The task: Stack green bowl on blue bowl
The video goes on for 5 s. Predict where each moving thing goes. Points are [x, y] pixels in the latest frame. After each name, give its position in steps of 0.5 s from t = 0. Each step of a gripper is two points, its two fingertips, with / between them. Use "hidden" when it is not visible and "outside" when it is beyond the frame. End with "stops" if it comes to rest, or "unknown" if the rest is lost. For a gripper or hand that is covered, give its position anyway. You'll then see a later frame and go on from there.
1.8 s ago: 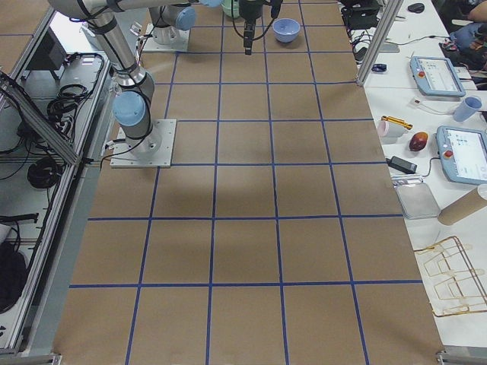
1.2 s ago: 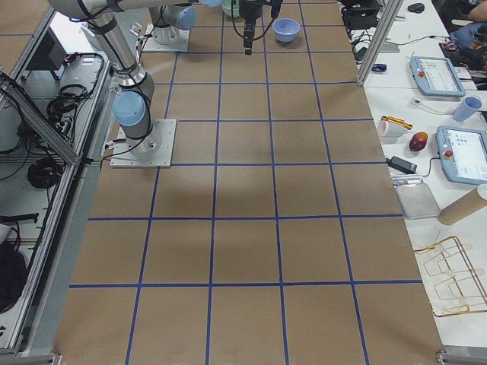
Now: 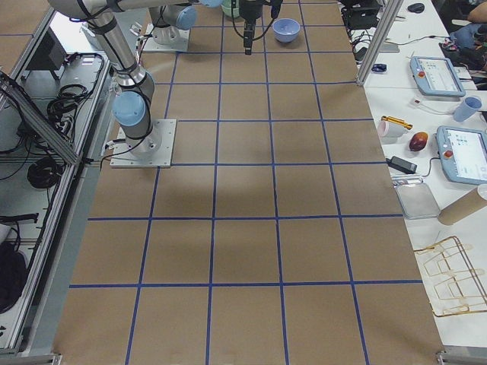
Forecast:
green bowl: [234, 8] hidden hidden hidden hidden hidden [284, 11] [286, 13] [288, 17] [288, 21] [287, 25]
right gripper: [234, 8]/[234, 5] outside outside outside outside outside [282, 11]/[282, 8] [283, 13]/[283, 10] [285, 17]/[285, 14] stops

